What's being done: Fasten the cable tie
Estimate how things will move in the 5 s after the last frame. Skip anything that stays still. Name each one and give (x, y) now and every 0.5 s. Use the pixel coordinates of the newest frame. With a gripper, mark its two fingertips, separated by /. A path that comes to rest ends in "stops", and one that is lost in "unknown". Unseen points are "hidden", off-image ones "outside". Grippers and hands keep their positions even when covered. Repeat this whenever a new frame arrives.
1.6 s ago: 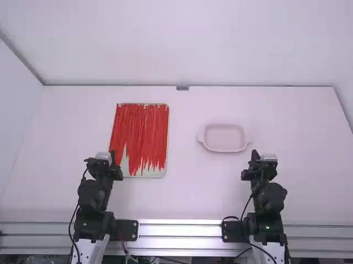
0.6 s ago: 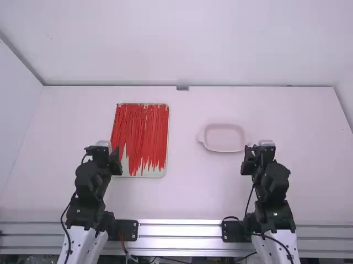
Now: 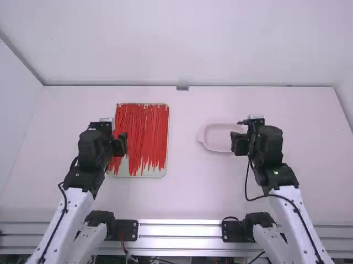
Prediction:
robot's left gripper: (112, 134)/(127, 134) (113, 129)/(134, 128) (111, 124)/(135, 124) (116, 122)/(138, 122) (124, 103)/(144, 103) (133, 107)/(147, 107) (137, 105)/(146, 104) (138, 104)/(146, 103) (138, 107)/(146, 106) stops
robot's right gripper: (230, 132)/(246, 131) (216, 128)/(236, 126) (209, 128)/(231, 124) (208, 128)/(231, 123) (209, 125)/(232, 120) stops

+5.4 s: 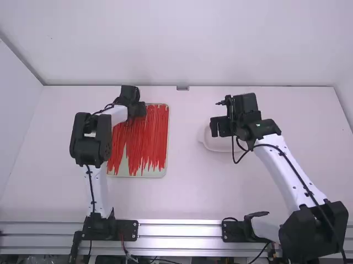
red cable tie: (128, 134) (128, 134) (128, 133) (127, 128) (126, 132) (135, 142) (150, 128) (166, 123) (173, 121) (180, 118) (183, 116)
robot's left gripper: (139, 109)/(143, 109) (140, 109)/(141, 109) (140, 105)/(141, 105) (135, 92)/(136, 92) (132, 98)/(132, 98) (131, 107)/(131, 107) (146, 91)/(147, 91) (165, 86)/(165, 86) (172, 83)/(173, 83) (173, 82)/(173, 82) (169, 81)/(176, 82)
robot's right gripper: (211, 125)/(234, 121) (211, 125)/(234, 121) (211, 125)/(234, 121) (211, 125)/(234, 121) (202, 124)/(224, 118) (177, 123)/(196, 114) (163, 126)/(179, 114) (163, 118)/(180, 108) (168, 113)/(178, 107) (176, 106)/(182, 104) (179, 105)/(179, 105)

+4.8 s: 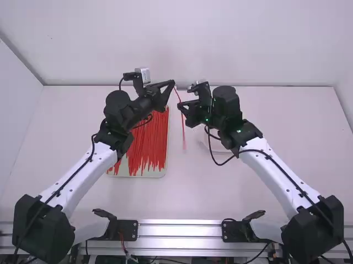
red cable tie: (181, 116) (184, 115) (199, 98) (196, 90) (189, 93) (186, 95) (186, 94) (186, 94) (186, 94) (180, 89) (172, 83)
robot's left gripper: (173, 82)/(173, 82) (159, 78)/(172, 79) (149, 61)/(165, 71) (179, 58)/(182, 83) (184, 62)/(182, 84) (185, 68)/(183, 78) (187, 69)/(186, 75) (187, 67)/(187, 71) (188, 69)/(188, 69) (181, 64)/(181, 64) (169, 52)/(169, 52)
robot's right gripper: (179, 105)/(179, 105) (181, 105)/(181, 105) (195, 90)/(195, 90) (191, 85)/(191, 85) (184, 89)/(184, 89) (181, 90)/(181, 90) (182, 89)/(182, 89) (183, 89)/(183, 89) (183, 89)/(183, 89) (183, 102)/(190, 78) (188, 102)/(194, 79)

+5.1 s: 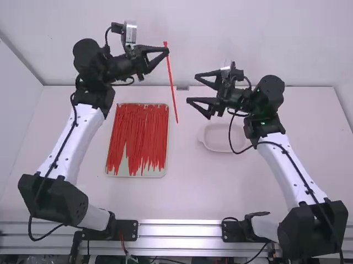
red cable tie: (171, 82) (171, 79) (171, 87) (168, 106) (168, 110) (169, 110) (167, 107) (167, 109) (167, 107) (168, 103) (171, 97)
robot's left gripper: (167, 49)/(167, 49) (165, 47)/(165, 47) (165, 53)/(165, 53) (170, 70)/(170, 70) (170, 75)/(170, 75) (169, 73)/(169, 73) (167, 72)/(167, 72) (167, 74)/(167, 74) stops
robot's right gripper: (188, 99)/(196, 76) (188, 107)/(198, 78) (184, 120)/(193, 90) (174, 126)/(179, 99) (165, 134)/(167, 111) (167, 135)/(167, 124) (167, 130)/(167, 129) (167, 130)/(167, 129) (167, 130)/(167, 130) (167, 128)/(167, 128) (175, 111)/(175, 111)

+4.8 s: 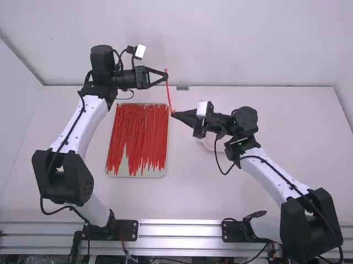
red cable tie: (170, 99) (172, 94) (173, 92) (173, 96) (174, 102) (175, 99) (176, 98) (177, 98) (176, 99) (178, 101) (181, 103)
robot's left gripper: (168, 76)/(168, 76) (170, 74)/(170, 74) (171, 71)/(171, 71) (173, 80)/(173, 80) (179, 85)/(179, 85) (178, 84)/(178, 84) (179, 85)/(179, 85) (180, 85)/(180, 85) (180, 87)/(180, 87) (180, 93)/(180, 93) (184, 94)/(184, 94)
robot's right gripper: (172, 114)/(172, 114) (178, 105)/(178, 105) (174, 93)/(174, 93) (171, 105)/(171, 105) (170, 109)/(170, 109) (172, 106)/(172, 106) (174, 104)/(174, 104) (174, 104)/(174, 104) (174, 104)/(174, 104) (177, 101)/(177, 101) (180, 99)/(180, 99)

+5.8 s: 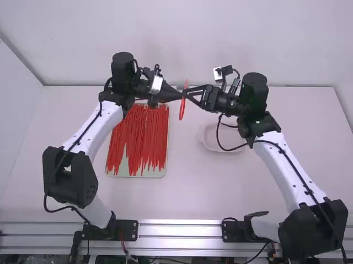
red cable tie: (183, 104) (184, 106) (184, 107) (185, 109) (185, 112) (186, 111) (188, 109) (189, 95) (188, 84) (190, 84) (192, 85)
robot's left gripper: (186, 97)/(186, 97) (186, 100)/(186, 100) (188, 102)/(188, 102) (188, 102)/(188, 102) (188, 106)/(188, 106) (187, 115)/(187, 115) (185, 126)/(185, 126) (187, 115)/(187, 115) (187, 105)/(187, 105) (191, 106)/(191, 106) (191, 105)/(191, 108)
robot's right gripper: (183, 93)/(188, 95) (184, 93)/(188, 95) (185, 93)/(187, 94) (186, 93)/(186, 93) (185, 96)/(185, 96) (185, 93)/(185, 93) (190, 87)/(190, 87) (196, 85)/(199, 87) (187, 92)/(190, 93) (184, 95)/(186, 96) (185, 96)/(185, 96)

